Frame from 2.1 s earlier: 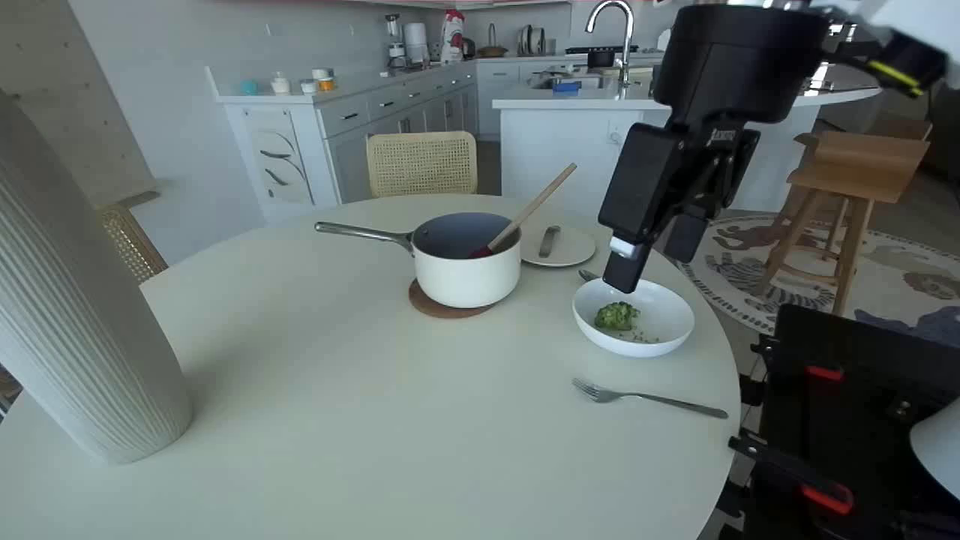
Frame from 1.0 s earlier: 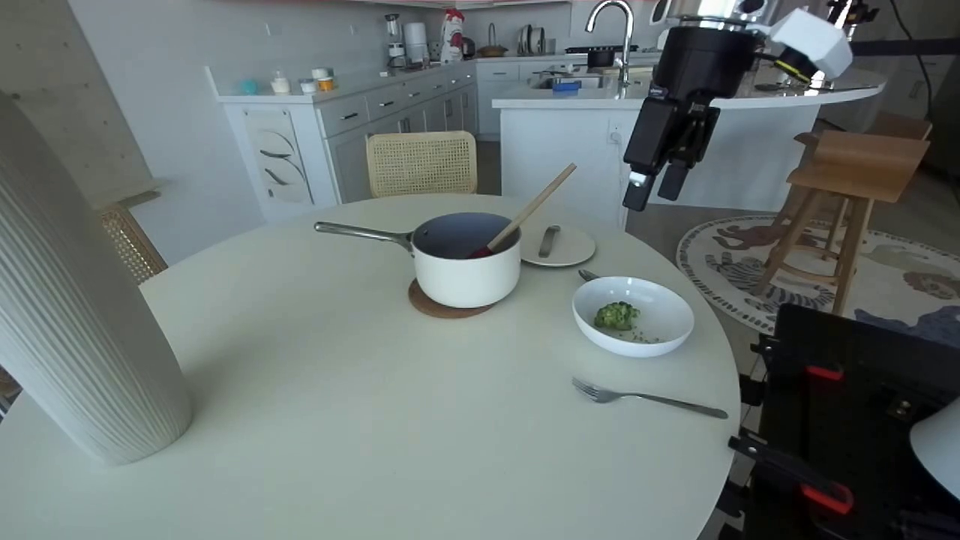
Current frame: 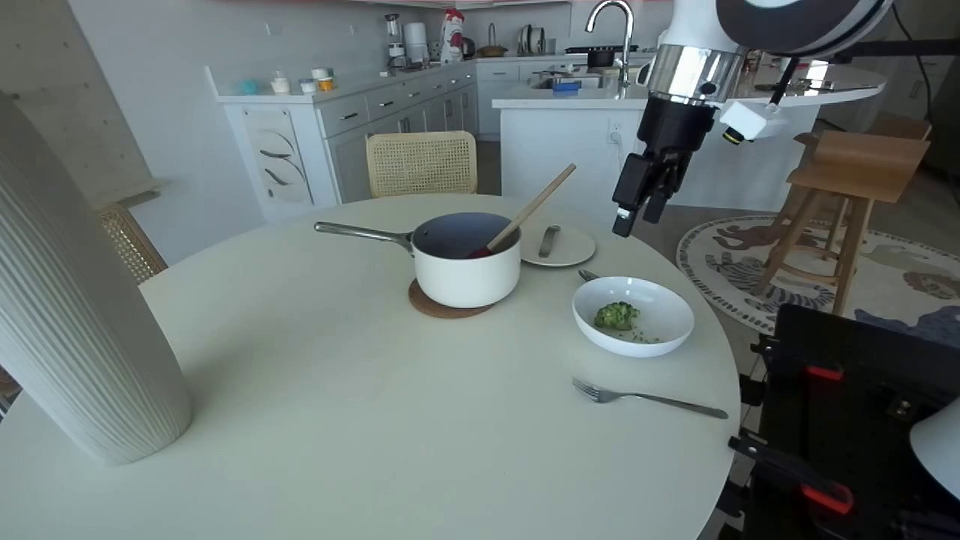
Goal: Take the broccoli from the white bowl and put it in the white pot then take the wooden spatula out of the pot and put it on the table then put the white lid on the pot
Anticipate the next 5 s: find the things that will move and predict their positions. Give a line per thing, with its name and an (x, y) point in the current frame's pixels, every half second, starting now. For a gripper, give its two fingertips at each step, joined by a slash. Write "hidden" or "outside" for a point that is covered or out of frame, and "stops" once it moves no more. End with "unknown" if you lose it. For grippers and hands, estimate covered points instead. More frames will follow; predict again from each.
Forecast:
green broccoli floret: (617, 316) (617, 316) (617, 316) (617, 316) (615, 316) (613, 316) (611, 316) (604, 314) (598, 310) (589, 290) (579, 247)
gripper: (648, 221)/(622, 234) (641, 250)/(617, 269) (640, 269)/(616, 291) (634, 279)/(611, 303) (631, 288)/(609, 315) (636, 298)/(614, 325) (629, 308)/(616, 323) (617, 307)/(614, 310) (615, 307)/(614, 309) (605, 288)/(604, 290) (596, 243)/(594, 245)

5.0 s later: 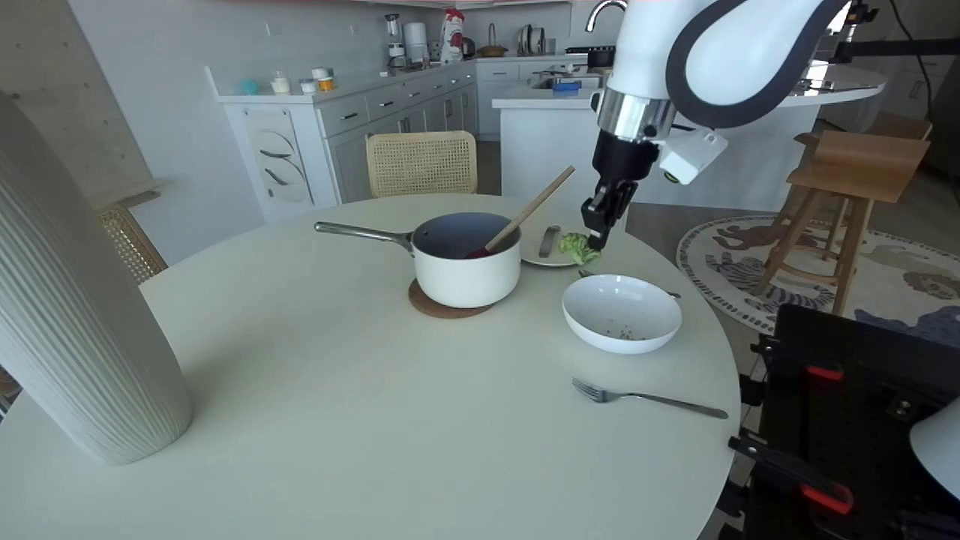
green broccoli floret: (579, 247) (550, 173) (514, 133) (474, 152) (450, 174) (453, 198) (468, 222) hidden hidden hidden hidden
gripper: (596, 243)/(594, 245) (569, 170)/(567, 171) (531, 133)/(529, 134) (489, 152)/(487, 153) (464, 172)/(462, 173) (468, 193)/(465, 193) (481, 192)/(471, 195) (492, 177)/(463, 184) (502, 166)/(471, 174) (533, 158)/(508, 167) (558, 153)/(536, 162)

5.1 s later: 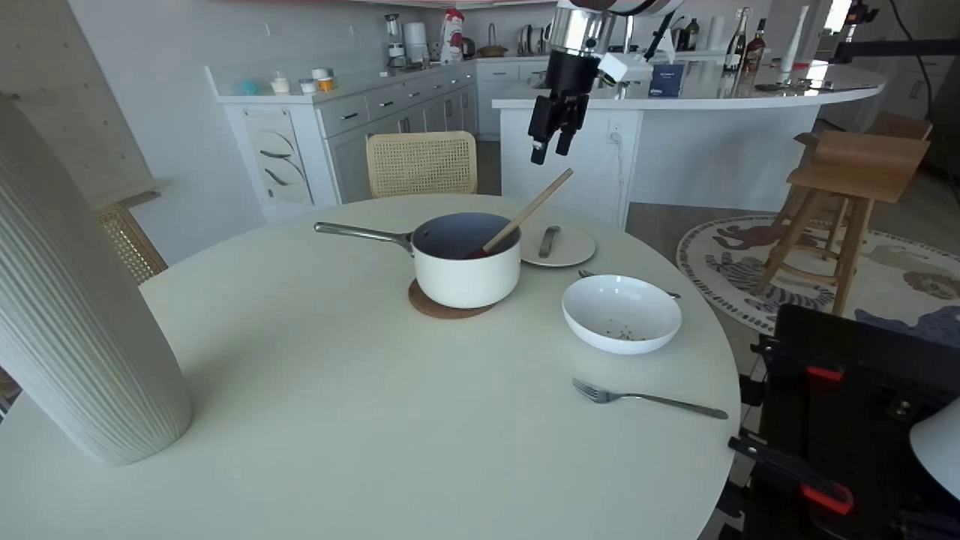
gripper: (561, 153)/(539, 161) (578, 140)/(558, 146) (592, 151)/(574, 151) (620, 167)/(605, 164) (576, 154)/(558, 146) (553, 161)/(530, 154) (562, 165)/(537, 160) (612, 184)/(589, 178) (635, 178)/(613, 171) (637, 172)/(615, 164) (628, 168)/(606, 160)

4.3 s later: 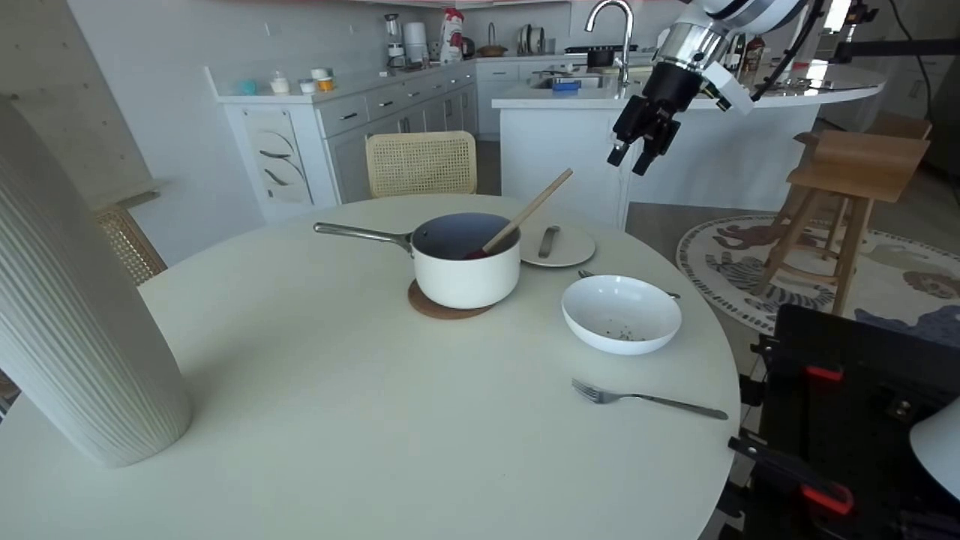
gripper: (637, 173)/(615, 165) (632, 170)/(610, 162) (620, 164)/(598, 157) (608, 164)/(587, 158) (591, 167)/(570, 163) (584, 173)/(563, 169) (575, 177)/(557, 174) (559, 179)/(554, 178) (560, 177)/(555, 176) (570, 174)/(553, 172) (574, 176)/(553, 174)

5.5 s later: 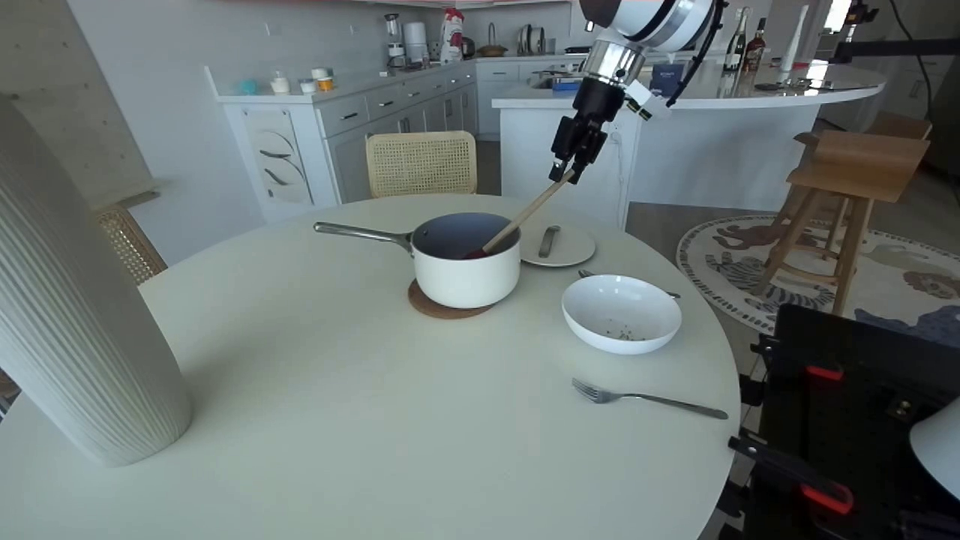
wooden spatula with red head: (511, 225) (509, 226) (509, 225) (506, 223) (495, 214) (478, 209) (469, 208) (476, 206) (503, 221) (518, 229) (518, 229)
gripper: (572, 181)/(556, 180) (566, 186)/(560, 185) (566, 183)/(562, 182) (563, 176)/(559, 176) (544, 160)/(539, 160) (508, 145)/(502, 146) (481, 146)/(474, 147) (474, 142)/(466, 144) (467, 138)/(460, 140) (489, 144)/(474, 150) (549, 140)/(529, 158)

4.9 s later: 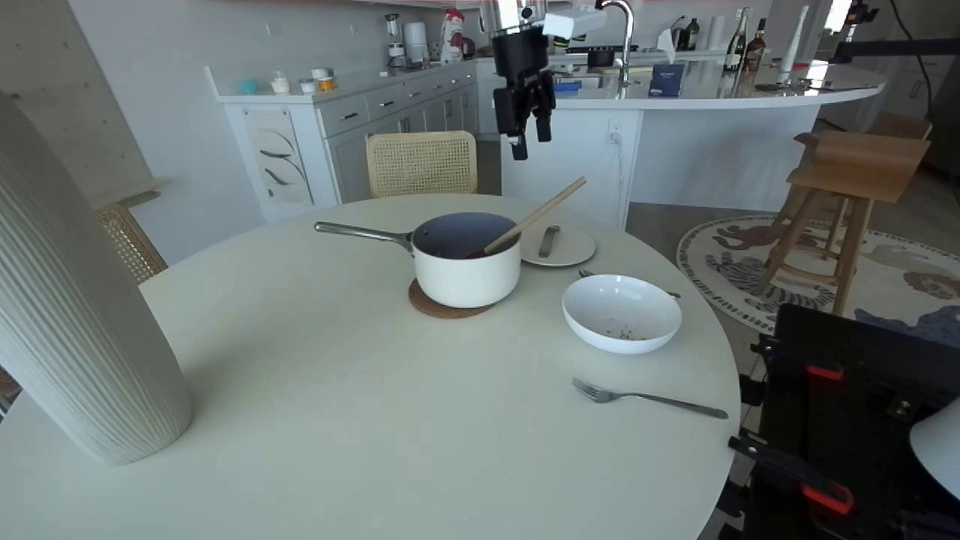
gripper: (542, 142)/(521, 158) (568, 137)/(560, 156) (563, 147)/(564, 168) (564, 155)/(570, 176) (569, 168)/(578, 188) (576, 172)/(586, 191) (584, 176)/(595, 191) (588, 181)/(594, 191) (587, 186)/(589, 189) (586, 184)/(588, 187) (571, 180)/(571, 182)

